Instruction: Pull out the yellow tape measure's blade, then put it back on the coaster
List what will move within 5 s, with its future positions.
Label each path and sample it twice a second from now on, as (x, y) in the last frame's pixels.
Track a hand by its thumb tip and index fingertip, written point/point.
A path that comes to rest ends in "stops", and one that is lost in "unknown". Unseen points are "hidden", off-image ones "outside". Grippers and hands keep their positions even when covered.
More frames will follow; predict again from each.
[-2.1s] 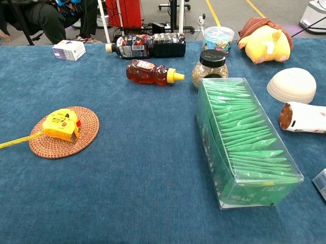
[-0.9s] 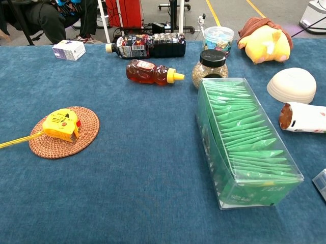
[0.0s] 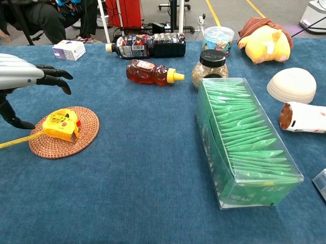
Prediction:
yellow tape measure: (61, 125) (61, 125) (61, 125) (64, 122) (65, 99) (79, 71) (100, 52) (134, 39) (165, 37) (184, 42) (199, 46)
left robot hand: (35, 127)/(70, 94) (47, 134)/(80, 103) (57, 137)/(84, 112) (61, 135)/(80, 114) (61, 113)/(81, 92) (73, 84)/(97, 65) (95, 66)/(119, 47) (129, 53)/(153, 33) (161, 51)/(183, 30) (183, 56)/(200, 34) (198, 58)/(212, 36)
right robot hand: outside outside outside outside outside outside outside (287, 62)/(287, 27) (270, 55)/(282, 23) (261, 55)/(278, 21) (250, 56)/(268, 21)

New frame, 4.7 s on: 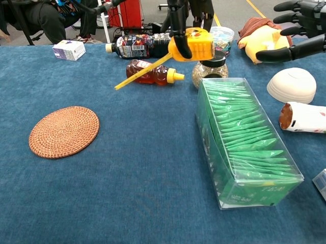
yellow tape measure: (192, 45) (205, 46) (216, 48) (214, 51) (218, 53) (218, 54) (209, 56) (204, 55) (199, 54) stops
left robot hand: (191, 57)/(205, 36) (204, 59)/(216, 36) (215, 60)/(227, 36) (212, 63)/(226, 38) (217, 66)/(229, 41) (217, 67)/(228, 41) (208, 68)/(220, 43) (202, 67)/(214, 42) (198, 66)/(210, 41) stops
right robot hand: (256, 55)/(273, 21) (247, 57)/(264, 22) (233, 63)/(252, 26) (230, 63)/(250, 27) (228, 63)/(248, 28) (229, 61)/(249, 29) (232, 59)/(252, 29) (243, 50)/(251, 30) (251, 43)/(247, 34) (256, 42)/(251, 35) (259, 41)/(257, 35)

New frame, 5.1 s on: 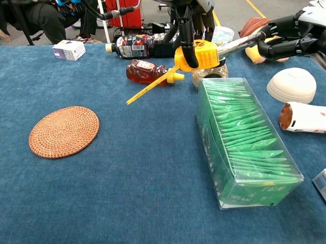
yellow tape measure: (197, 56) (170, 56) (139, 52) (110, 49) (90, 48) (87, 48) (96, 45) (112, 42) (121, 41) (117, 40) (97, 44)
left robot hand: (196, 67)/(208, 43) (168, 67)/(182, 43) (137, 64)/(152, 42) (108, 61)/(125, 40) (88, 60)/(106, 40) (85, 59)/(103, 39) (94, 57)/(112, 37) (110, 53)/(127, 33) (119, 52)/(136, 32) (115, 52)/(133, 31) (94, 56)/(113, 36)
right robot hand: (260, 41)/(257, 35) (274, 36)/(273, 29) (286, 33)/(287, 25) (301, 31)/(303, 23) (311, 30)/(314, 21) (317, 29)/(320, 20) (309, 26)/(313, 16) (283, 23)/(287, 13) (255, 31)/(260, 13) (256, 46)/(273, 22) (275, 59)/(297, 30)

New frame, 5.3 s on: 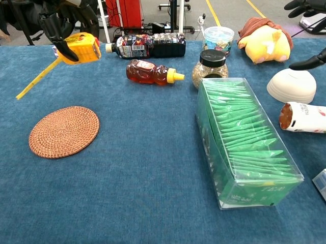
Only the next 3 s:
yellow tape measure: (79, 48) (47, 79) (37, 113) (50, 120) (60, 119) stops
left robot hand: (77, 60)/(95, 40) (45, 92)/(64, 71) (36, 126)/(53, 104) (43, 129)/(62, 104) (39, 110)/(60, 76) (29, 90)/(45, 51) outside
right robot hand: (289, 67)/(311, 32) (297, 80)/(318, 46) (301, 85)/(322, 52) (304, 84)/(325, 52) (309, 81)/(325, 50) (314, 79)/(325, 48) outside

